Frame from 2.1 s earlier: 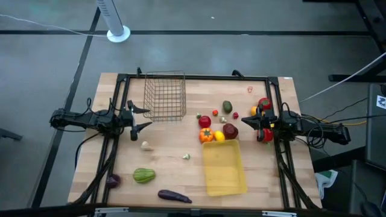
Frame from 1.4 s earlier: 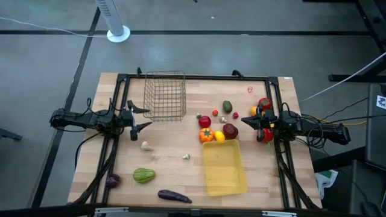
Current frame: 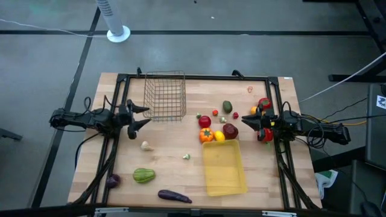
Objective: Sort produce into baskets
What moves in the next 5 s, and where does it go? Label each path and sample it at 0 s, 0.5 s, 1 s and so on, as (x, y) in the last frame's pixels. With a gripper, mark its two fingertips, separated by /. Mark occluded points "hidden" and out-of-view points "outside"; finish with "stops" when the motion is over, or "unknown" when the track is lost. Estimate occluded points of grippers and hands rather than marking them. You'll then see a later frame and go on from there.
robot's left gripper: (150, 109)/(151, 120) (154, 114)/(154, 125) (146, 135)/(147, 144) (141, 138)/(143, 146) (143, 139)/(147, 148) (146, 140)/(149, 149) (144, 140)/(148, 148) (147, 136)/(150, 145) (150, 135)/(153, 143) (150, 136)/(153, 144) (152, 138)/(155, 143)

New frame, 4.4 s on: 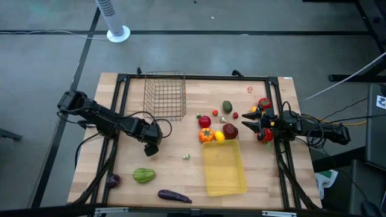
robot's left gripper: (150, 135)/(154, 144) (151, 137)/(153, 142) (168, 136)/(170, 142) (176, 103)/(178, 110) (168, 92)/(171, 98) (163, 98)/(167, 104) (166, 94)/(170, 100) stops
robot's right gripper: (242, 122)/(242, 116) (242, 122)/(242, 116) (242, 122)/(242, 116) (242, 122)/(242, 116) (242, 122)/(242, 116) (242, 118)/(243, 112) (242, 116)/(243, 111) (246, 105)/(249, 100) (248, 91)/(253, 87) (247, 85)/(253, 83) (248, 88)/(254, 87)

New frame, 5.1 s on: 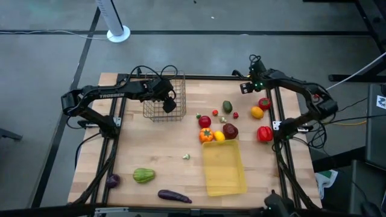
pale red strawberry piece: hidden (250, 90) (250, 90) (250, 90) (250, 90) hidden (197, 87) (179, 93) (177, 96) hidden (171, 113)
robot's left gripper: (168, 92)/(173, 100) (168, 92)/(173, 100) (168, 92)/(173, 99) (168, 92)/(173, 99) (168, 92)/(173, 100) (168, 92)/(173, 100) (165, 87)/(171, 95) (155, 93)/(161, 101) (155, 119)/(157, 128) (149, 144)/(152, 153) (165, 177)/(164, 187)
robot's right gripper: (248, 89)/(254, 88) (247, 85)/(253, 84) (248, 89)/(253, 87) (249, 92)/(254, 89) (249, 88)/(250, 87) (228, 82)/(229, 82) (193, 90)/(194, 88) (177, 96)/(178, 94) (177, 100)/(178, 95) (177, 102)/(179, 94) (179, 100)/(181, 91)

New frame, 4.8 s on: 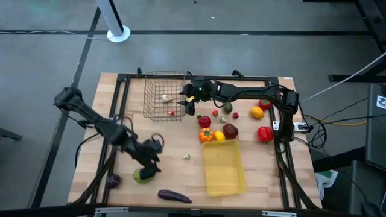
long purple eggplant: (174, 196) (174, 196) (174, 196) (174, 196) (174, 192) (175, 175) (177, 157) (172, 129) (166, 101) (170, 102) (170, 102)
robot's left gripper: (160, 162)/(160, 172) (167, 189)/(165, 199) (167, 189)/(164, 200) (169, 190)/(165, 200) (169, 190)/(165, 200) (172, 188)/(169, 195) (169, 153)/(167, 161) (162, 110)/(164, 118) (158, 103)/(161, 110) (159, 100)/(163, 108) (159, 99)/(164, 108)
robot's right gripper: (178, 102)/(180, 94) (181, 95)/(183, 86) (186, 88)/(189, 78) (188, 87)/(191, 77) (188, 87)/(191, 77) (191, 94)/(192, 85) (193, 97)/(194, 88) (195, 100)/(196, 91) (195, 110)/(194, 101) (191, 131)/(189, 121) (188, 149)/(185, 140)

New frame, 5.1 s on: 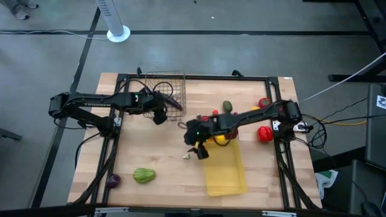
small broccoli floret: (186, 157) (186, 157) (186, 157) (186, 156) (186, 156) (186, 156) hidden hidden hidden (172, 108) (171, 108)
robot's left gripper: (159, 100)/(164, 108) (159, 100)/(165, 108) (159, 100)/(165, 108) (159, 100)/(164, 108) (159, 100)/(164, 108) (159, 104)/(164, 112) (150, 116)/(154, 124) (148, 122)/(152, 131) (151, 122)/(154, 131) (155, 122)/(158, 130) (155, 122)/(158, 131)
robot's right gripper: (188, 152)/(185, 142) (188, 159)/(186, 150) (187, 160)/(186, 151) (187, 160)/(186, 151) (187, 159)/(186, 153) (185, 156)/(184, 151) (173, 126)/(173, 120) (175, 103)/(175, 98) (174, 105)/(175, 96) (181, 109)/(182, 97) (205, 109)/(205, 97)

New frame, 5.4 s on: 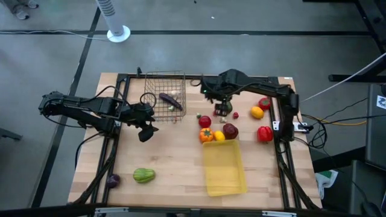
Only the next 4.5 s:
dark green avocado: (227, 107) (227, 107) (227, 107) (227, 107) (224, 106) (217, 119) (218, 153) (221, 162) (213, 164) (213, 164)
robot's left gripper: (155, 121)/(158, 130) (156, 121)/(158, 130) (156, 121)/(158, 130) (156, 121)/(158, 130) (156, 120)/(158, 129) (159, 118)/(162, 127) (162, 118)/(164, 127) (163, 124)/(165, 134) stops
robot's right gripper: (221, 105)/(224, 94) (225, 104)/(233, 97) (223, 105)/(232, 101) (224, 109)/(232, 106) (223, 108)/(228, 105) (216, 120)/(219, 115) (220, 157)/(220, 148) (223, 165)/(222, 157) (223, 168)/(222, 155) (223, 169)/(222, 154)

